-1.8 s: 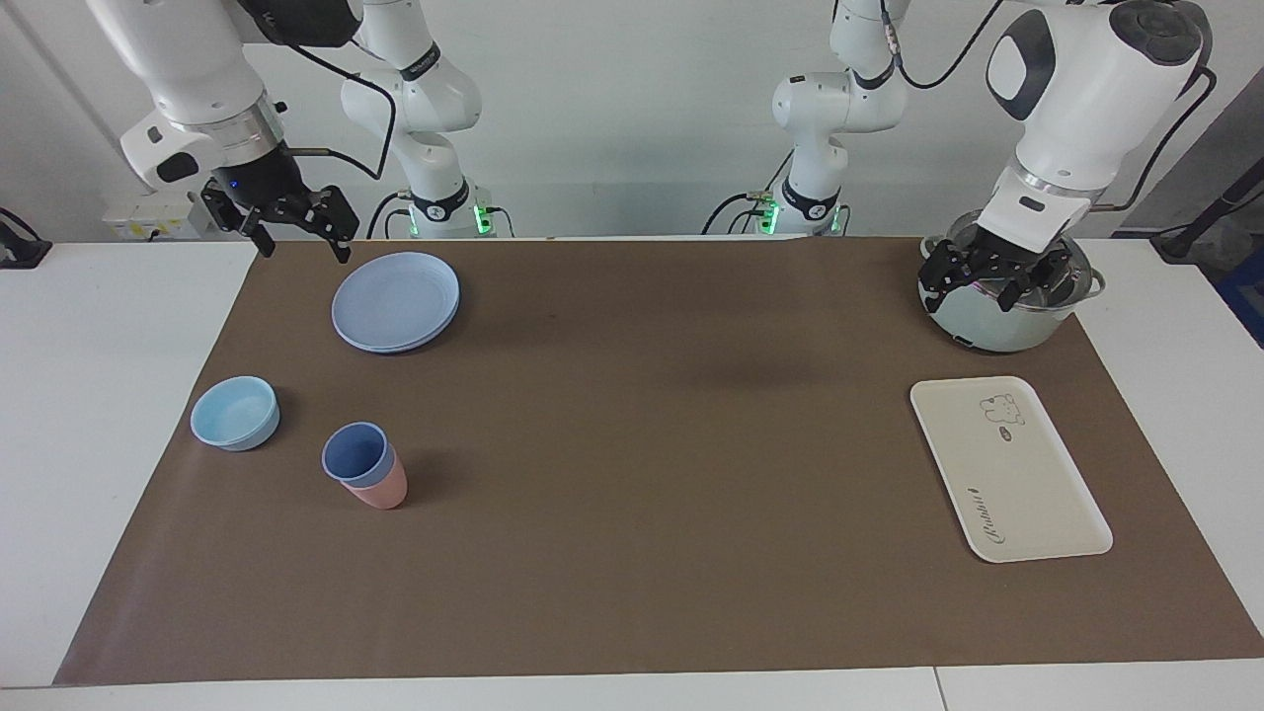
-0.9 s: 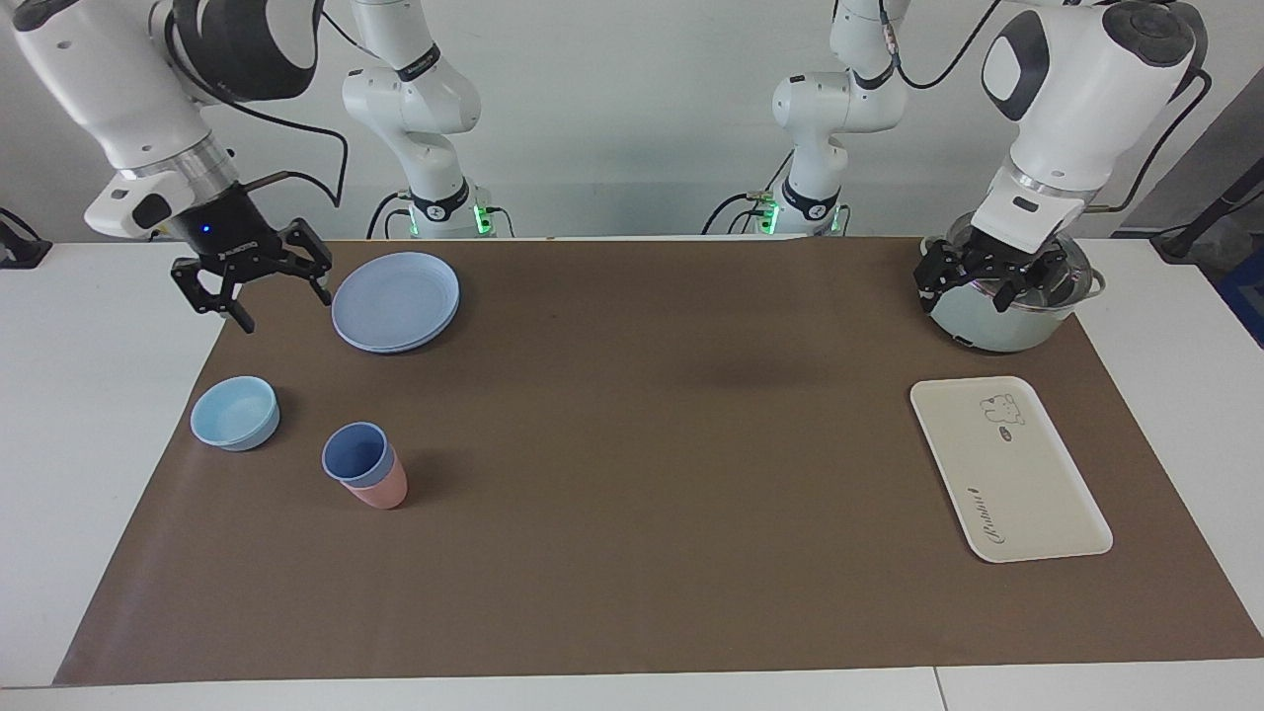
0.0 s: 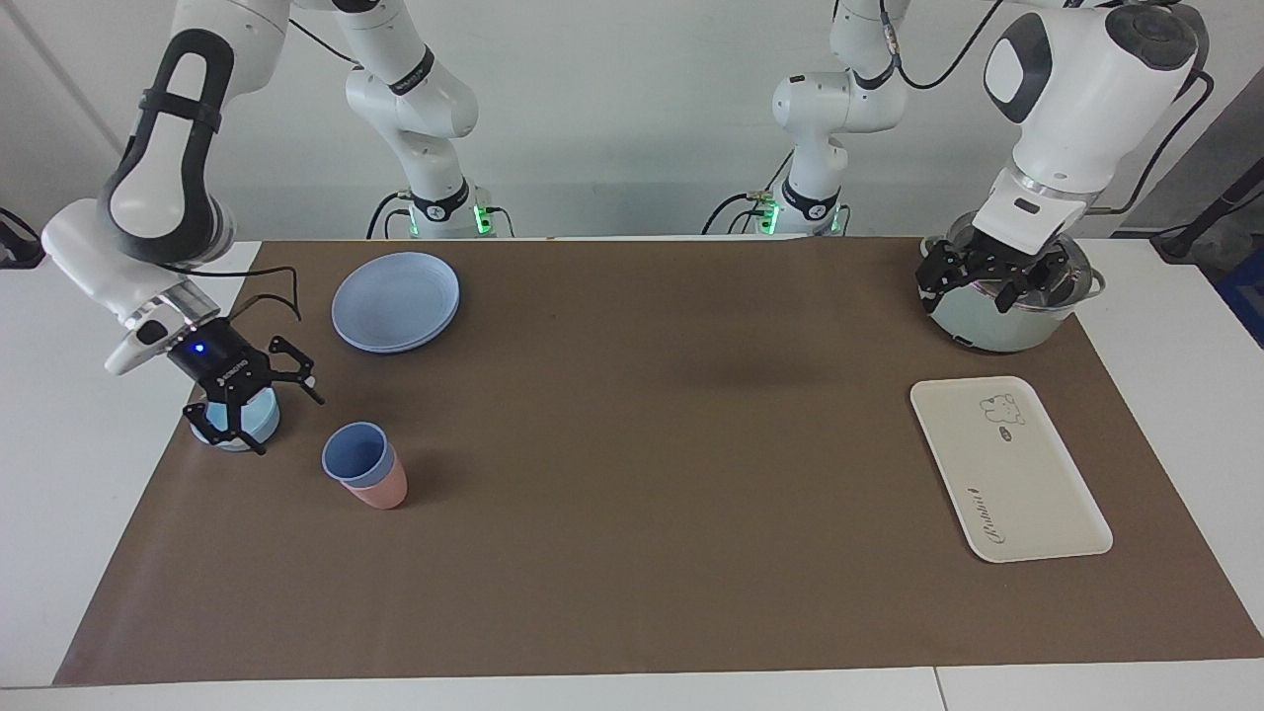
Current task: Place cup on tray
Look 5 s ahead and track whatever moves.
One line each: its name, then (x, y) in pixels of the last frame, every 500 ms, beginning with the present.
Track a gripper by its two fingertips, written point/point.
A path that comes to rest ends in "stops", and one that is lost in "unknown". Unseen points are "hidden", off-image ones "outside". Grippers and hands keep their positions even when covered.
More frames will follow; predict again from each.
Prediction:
blue cup: (363, 460) (363, 460) (363, 460) (363, 460) (363, 460) (357, 464) (360, 435) (393, 386) (465, 352) (529, 323) (558, 310)
pink cup: (371, 472) (371, 472) (371, 472) (371, 472) (371, 472) (365, 477) (364, 446) (389, 392) (452, 356) (509, 326) (533, 312)
robot's left gripper: (932, 308)/(1000, 307) (936, 308)/(1004, 307) (939, 308)/(1007, 307) (938, 308)/(1006, 307) (937, 308)/(1005, 307) (937, 307)/(1005, 306) (933, 306)/(1001, 305) (907, 331)/(968, 333) (831, 355)/(874, 359) (730, 408)/(757, 409) (638, 367)/(669, 370)
robot's right gripper: (267, 451)/(321, 405) (310, 475)/(359, 431) (328, 483)/(377, 440) (350, 490)/(400, 447) (353, 493)/(403, 450) (351, 498)/(397, 461) (359, 470)/(409, 431) (370, 418)/(419, 379) (445, 385)/(489, 348) (506, 350)/(543, 316) (534, 335)/(570, 302)

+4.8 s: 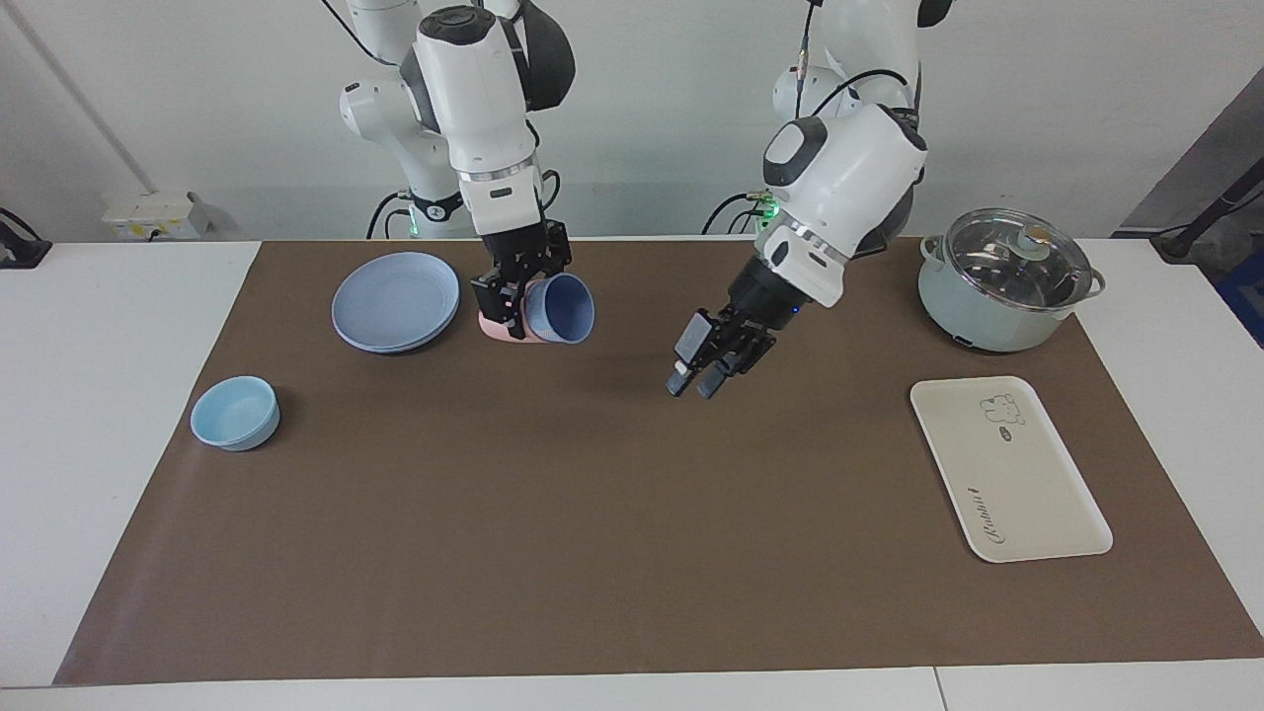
blue cup: (547, 310) (569, 310) (567, 314) (569, 313) (587, 313) (712, 326) (888, 352) (989, 383) (1068, 415) (1057, 448) (1043, 464)
pink cup: (523, 312) (543, 312) (543, 318) (545, 317) (549, 314) (545, 318) (512, 359) (460, 403) (413, 442) (385, 463) (387, 473)
robot's left gripper: (673, 390)/(702, 393) (623, 351)/(655, 355) (600, 326)/(631, 332) (610, 326)/(613, 327) (622, 321)/(624, 322) (762, 331)/(764, 331) (943, 341)/(945, 340) (1091, 361)/(1093, 360) (1124, 410)/(1126, 409) (1102, 440)/(1104, 439) (1089, 457)/(1093, 456)
robot's right gripper: (521, 337)/(557, 304) (542, 338)/(577, 305) (542, 342)/(577, 309) (542, 343)/(577, 310) (549, 339)/(583, 306) (542, 342)/(577, 310) (493, 386)/(541, 353) (433, 427)/(488, 390) (392, 476)/(443, 437) (367, 485)/(414, 449) (368, 493)/(414, 458)

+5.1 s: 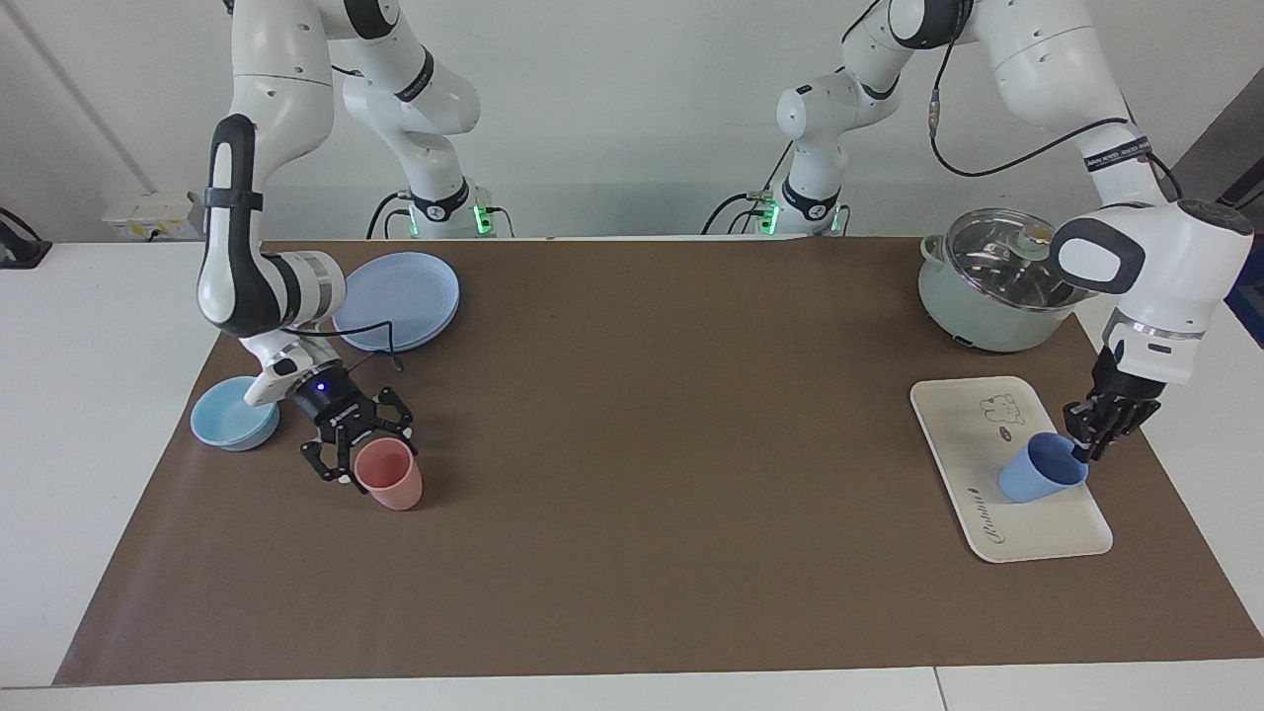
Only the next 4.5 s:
robot's left gripper: (1085, 458)/(1095, 456) (1052, 453)/(1107, 448) (971, 408)/(1034, 407) (948, 281)/(1018, 282) (934, 250)/(1002, 251) (936, 265)/(1005, 266) stops
robot's right gripper: (371, 493)/(416, 458) (356, 492)/(411, 452) (348, 466)/(407, 426) (311, 426)/(370, 383) (289, 394)/(357, 359) (303, 382)/(375, 360) (317, 315)/(390, 311) (261, 272)/(333, 277) stops

